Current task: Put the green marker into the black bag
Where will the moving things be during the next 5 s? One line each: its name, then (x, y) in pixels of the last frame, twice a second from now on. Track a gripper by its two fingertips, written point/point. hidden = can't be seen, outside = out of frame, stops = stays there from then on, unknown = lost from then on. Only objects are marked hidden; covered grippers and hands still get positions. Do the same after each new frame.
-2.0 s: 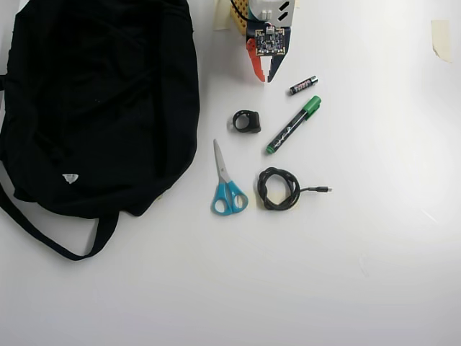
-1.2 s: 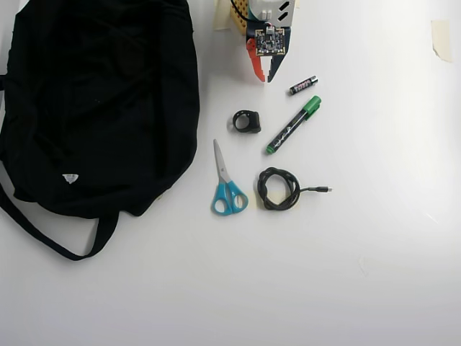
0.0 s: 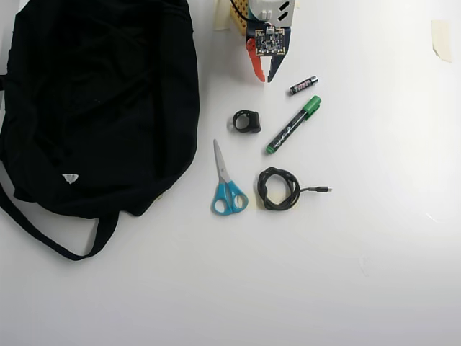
gripper: (268, 80)/(268, 80) (268, 80)/(268, 80) (268, 80)/(268, 80) (268, 85)/(268, 85) (272, 102)/(272, 102) (281, 111)/(281, 111) (286, 122)/(285, 122) (286, 138)/(285, 138) (291, 161)/(291, 161) (287, 184)/(287, 184) (287, 196)/(287, 196)

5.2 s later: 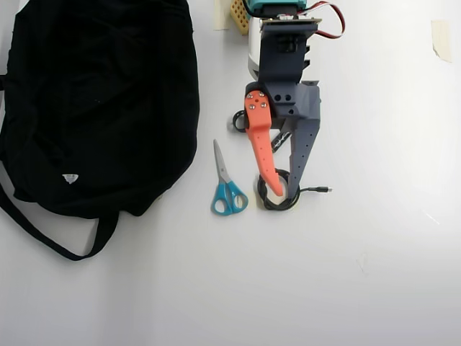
gripper: (288, 196)/(288, 196) (283, 202)/(283, 202) (290, 186)/(290, 186) (292, 162)/(292, 162) (301, 145)/(301, 145) (309, 137)/(309, 137) (312, 127)/(312, 127) (321, 122)/(321, 122) (329, 115)/(329, 115) (320, 106)/(320, 106) (320, 109)/(307, 116)

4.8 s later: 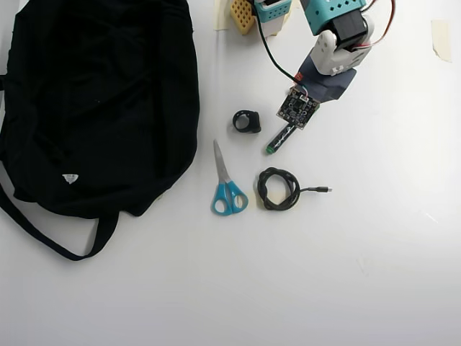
gripper: (318, 106)/(312, 110) (324, 118)/(311, 125) (321, 122)/(307, 128) (315, 123)/(295, 133) (315, 132)/(296, 142) (312, 135)/(292, 144) (311, 140)/(292, 149) (309, 141)/(290, 150) (305, 140)/(286, 149) (305, 140)/(286, 148) (302, 141)/(292, 145)

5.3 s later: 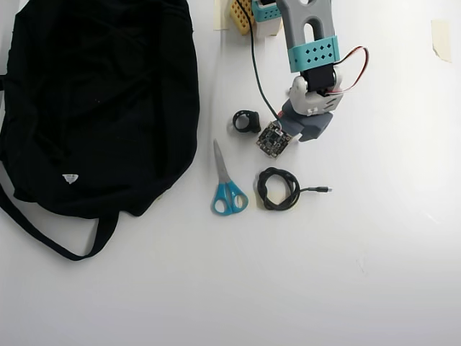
gripper: (302, 141)/(292, 145) (299, 136)/(290, 139) (297, 130)/(288, 134) (296, 129)/(288, 132) (295, 127)/(290, 129) (295, 127)/(291, 129) (297, 126)/(293, 128) (298, 132)/(294, 134) (303, 130)/(298, 133) (300, 125)/(296, 127) (262, 119)/(258, 120)

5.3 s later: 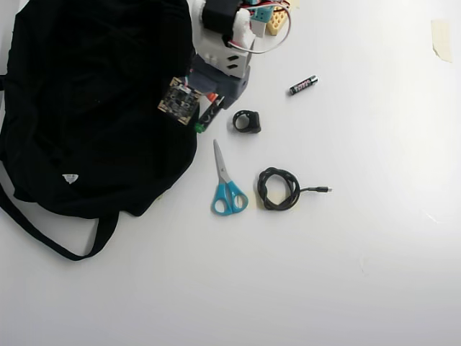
green marker: (220, 102) (175, 81) (130, 60) (115, 60) (116, 66) stops
gripper: (227, 114)/(222, 115) (158, 83)/(153, 81) (104, 63)/(100, 59) (110, 61)/(100, 53) (162, 112)/(146, 109) (263, 125)/(263, 125) (273, 98)/(272, 99) (269, 88)/(269, 88) (273, 79)/(273, 79) (269, 81)/(269, 81) (268, 80)/(268, 80)

